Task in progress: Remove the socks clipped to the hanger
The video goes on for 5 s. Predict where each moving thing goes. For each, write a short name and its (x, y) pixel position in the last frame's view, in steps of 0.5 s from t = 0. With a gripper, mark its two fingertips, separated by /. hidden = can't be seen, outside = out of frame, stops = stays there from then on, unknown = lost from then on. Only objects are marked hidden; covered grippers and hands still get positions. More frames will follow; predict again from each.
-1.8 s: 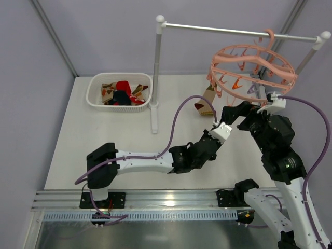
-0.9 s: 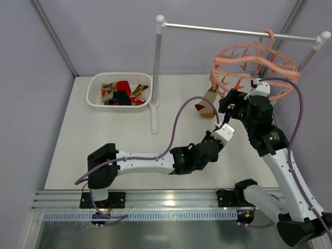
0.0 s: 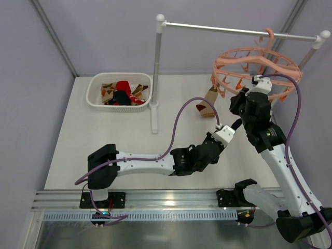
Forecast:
dark navy sock: (228, 131) (207, 149) (178, 121) (150, 98) (143, 80) (140, 91) stops
robot's left gripper: (222, 138)/(222, 138) (205, 138)/(205, 138) (176, 113)/(176, 113) (146, 91)/(146, 91) (140, 71)/(140, 71) (137, 87)/(137, 87) (125, 91)/(140, 87) (118, 97)/(134, 91) (148, 113)/(165, 114) (185, 111)/(200, 117) (202, 98)/(216, 107)
robot's right gripper: (233, 98)/(236, 99) (227, 99)/(247, 104) (222, 120)/(241, 124) (217, 125)/(235, 128) (215, 124)/(233, 126) (215, 124)/(233, 126) (215, 124)/(233, 126) (215, 124)/(233, 126) (217, 124)/(235, 126) (225, 124)/(243, 128) (226, 123)/(245, 127)

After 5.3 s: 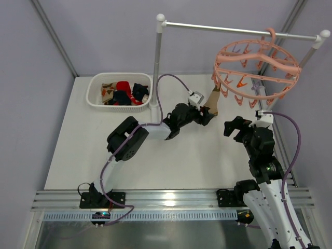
tan patterned sock: (211, 104) (208, 104) (197, 107) (194, 114) (196, 119) (197, 122) (196, 131) (194, 148) (158, 122) (129, 101) (119, 88)
pink round clip hanger: (257, 68) (257, 69) (257, 69) (254, 72) (249, 70) (250, 70) (252, 71) (257, 71) stops
robot's left gripper: (205, 109)/(214, 115) (208, 113)/(208, 113) (195, 106)/(195, 106) (187, 119)/(187, 119) (189, 128)/(189, 128) (190, 131)/(190, 131) (192, 132)/(192, 132) (188, 132)/(188, 132) (154, 114)/(154, 114) (117, 87)/(117, 87) (113, 71)/(113, 71)
robot's right gripper: (226, 122)/(244, 127) (226, 122)/(244, 127) (222, 122)/(241, 125) (209, 101)/(228, 100) (211, 96)/(231, 99) (209, 94)/(229, 98) (217, 94)/(220, 95) (210, 91)/(229, 95) (207, 110)/(226, 113) (205, 123)/(223, 125) (205, 123)/(224, 124)

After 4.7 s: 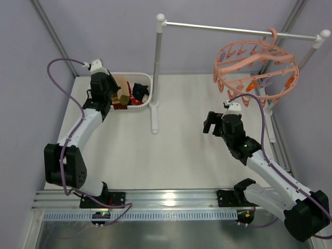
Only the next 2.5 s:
tan patterned sock: (120, 94) (118, 83) (119, 91) stops
robot's left gripper: (114, 80)/(114, 80) (111, 69)/(111, 69) (117, 94)/(123, 92) (113, 93)/(130, 88) (115, 117)/(133, 112) (99, 131)/(116, 124)

